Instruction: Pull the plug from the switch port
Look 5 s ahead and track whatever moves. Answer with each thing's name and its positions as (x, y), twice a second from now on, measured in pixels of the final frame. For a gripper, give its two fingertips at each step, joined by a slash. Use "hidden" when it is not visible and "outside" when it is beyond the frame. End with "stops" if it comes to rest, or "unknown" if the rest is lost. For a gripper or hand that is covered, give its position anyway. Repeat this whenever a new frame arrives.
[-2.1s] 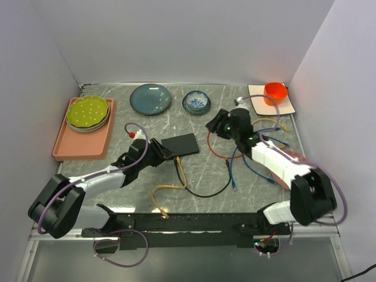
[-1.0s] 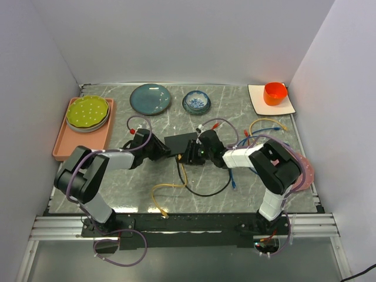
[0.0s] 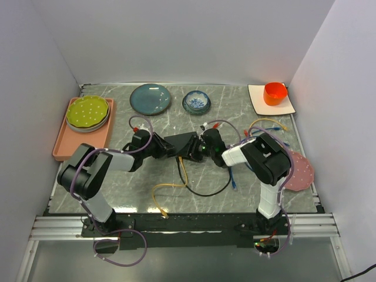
yellow ethernet cable: (170, 185) (171, 185) (173, 184) (173, 183) (173, 183) (173, 184) (176, 185) (195, 162) (223, 142) (237, 132) (241, 128)
robot's left gripper: (172, 149)/(174, 147) (172, 149)/(174, 147) (172, 149)/(174, 147) (173, 150)/(175, 147) (174, 150)/(177, 148) (177, 156)/(179, 153) (175, 154)/(177, 151) (166, 147)/(171, 141) (166, 154)/(170, 148) (165, 157)/(169, 152) (164, 158)/(168, 152)
robot's right gripper: (178, 154)/(182, 156) (180, 153)/(183, 155) (181, 153)/(183, 155) (180, 152)/(181, 154) (180, 153)/(181, 154) (181, 154)/(181, 154) (186, 162)/(186, 162) (207, 125)/(208, 126) (242, 116)/(243, 116) (273, 123)/(274, 131) (236, 114)/(244, 123)

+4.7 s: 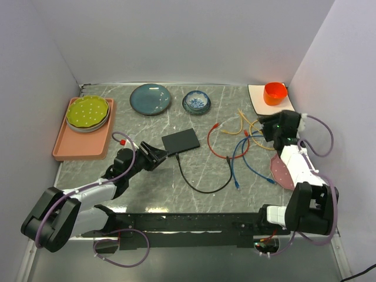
yellow ethernet cable: (241, 125) (240, 131) (238, 135) (236, 135) (236, 135) (236, 135) (236, 135) (236, 135) (236, 135) stops
robot's left gripper: (165, 158)/(169, 152) (163, 157)/(168, 151) (165, 146)/(169, 141) (168, 149)/(171, 145) (167, 147)/(171, 143) (167, 148)/(170, 144) (168, 148)/(171, 144) (168, 148)/(170, 144) (168, 149)/(171, 145) (173, 157)/(176, 153) (170, 155)/(173, 151)
robot's right gripper: (259, 118)/(262, 129) (217, 123)/(225, 129) (186, 153)/(194, 155) (179, 156)/(186, 158) (174, 153)/(180, 155) (176, 153)/(179, 155) (177, 153)/(179, 154) (176, 153)/(177, 153) (176, 153)/(177, 153) (177, 153)/(177, 153) (179, 161)/(180, 162)

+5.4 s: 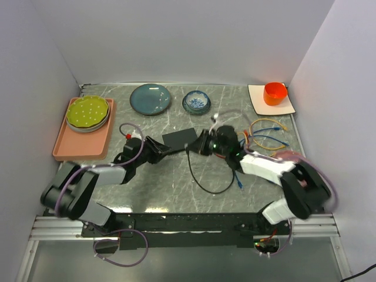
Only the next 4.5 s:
black network switch: (181, 141) (181, 141) (181, 141) (181, 141) (181, 141) (177, 147) (173, 153) (172, 155) (173, 155) (176, 156)
yellow ethernet cable: (242, 139) (245, 142) (248, 145) (248, 145) (248, 145) (246, 143) stops
black ethernet cable: (210, 175) (226, 166) (239, 161) stops
robot's left gripper: (168, 152)/(171, 148) (161, 157)/(164, 153) (156, 163)/(161, 157) (158, 150)/(162, 145) (159, 145)/(162, 142) (160, 144)/(161, 142) (153, 156)/(154, 154) (152, 155)/(153, 153) (153, 153)/(155, 151) (153, 155)/(157, 151)
robot's right gripper: (187, 147)/(188, 147) (232, 118)/(233, 118) (242, 120)/(250, 126) (206, 128)/(206, 128) (202, 128)/(202, 128) (195, 136)/(195, 136) (190, 151)/(190, 151) (189, 154)/(189, 154) (191, 154)/(191, 154) (195, 155)/(195, 155)

